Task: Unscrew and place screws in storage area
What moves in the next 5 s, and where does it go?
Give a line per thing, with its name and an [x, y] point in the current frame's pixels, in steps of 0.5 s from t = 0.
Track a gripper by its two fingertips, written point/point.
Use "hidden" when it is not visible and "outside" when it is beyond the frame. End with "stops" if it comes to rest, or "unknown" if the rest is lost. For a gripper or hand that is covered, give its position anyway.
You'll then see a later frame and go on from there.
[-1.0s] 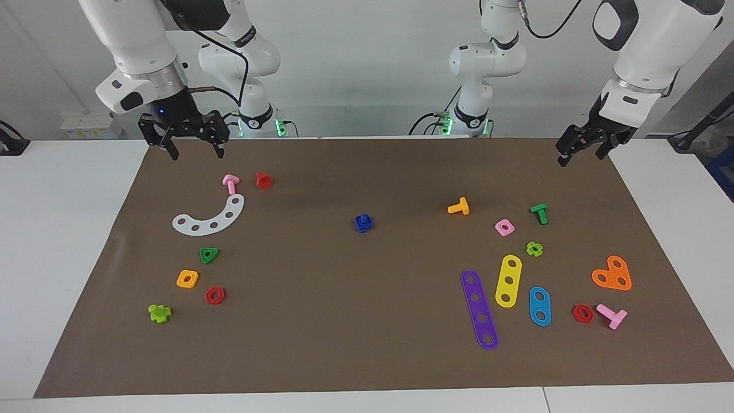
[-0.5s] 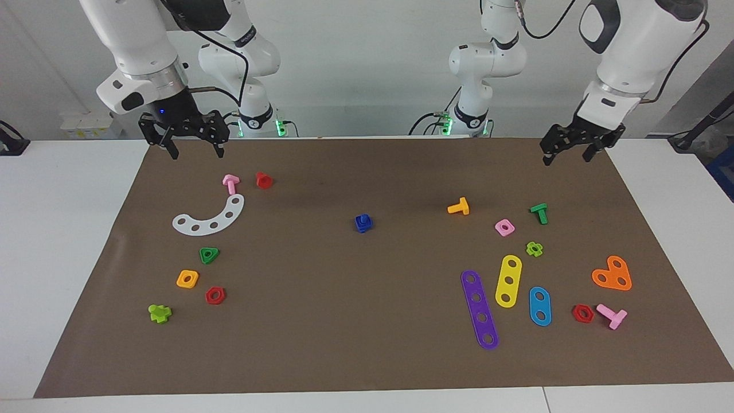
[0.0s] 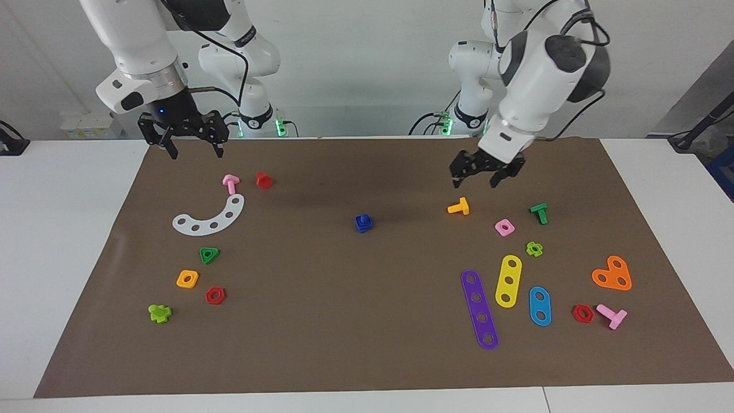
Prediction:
blue square nut: [364, 221] [364, 221] [364, 221] [361, 221] [361, 221] [364, 221] [382, 229] [467, 247] [482, 248] stops
robot's left gripper: [457, 186]/[491, 185] [364, 219]/[395, 218] [348, 224]/[375, 224] [345, 218]/[368, 219] [351, 220]/[366, 221] [353, 220]/[369, 220] [373, 229]/[389, 227] [469, 250]/[484, 247] [472, 244]/[490, 242] [512, 246]/[540, 239] [587, 219]/[619, 213]
robot's right gripper: [176, 155]/[218, 154] [179, 155]/[221, 154] [178, 154]/[221, 152] [179, 154]/[221, 152] [179, 154]/[221, 152] [183, 154]/[226, 152] [210, 164]/[250, 162] [257, 188]/[294, 186] [316, 218]/[347, 218] [343, 230]/[367, 229] [356, 229]/[374, 228]

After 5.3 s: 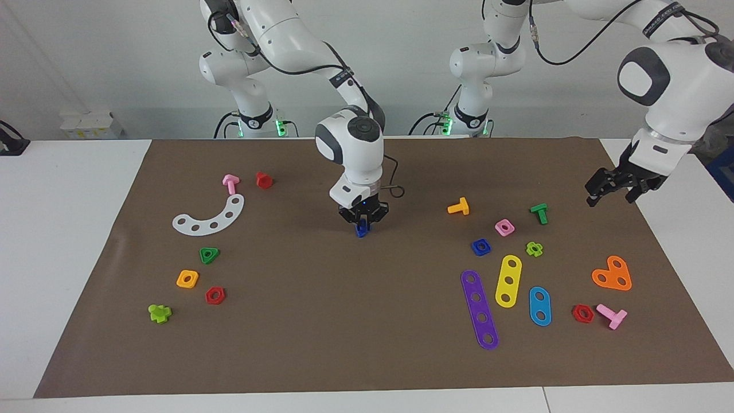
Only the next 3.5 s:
blue triangle-head screw: [362, 228] [350, 231] [310, 243] [263, 255] [248, 259] stops
robot's left gripper: [594, 203]/[630, 199] [576, 182]/[616, 181] [554, 180]/[593, 179] [555, 180]/[594, 179] [557, 180]/[596, 178] [567, 166]/[608, 165] [564, 161]/[604, 159] [563, 160]/[603, 158]
robot's right gripper: [358, 229]/[368, 229] [353, 229]/[360, 229] [302, 242]/[308, 243] [254, 255]/[260, 255] [240, 255]/[249, 256] [213, 240]/[248, 243] [194, 209]/[235, 210] [196, 172]/[238, 173]

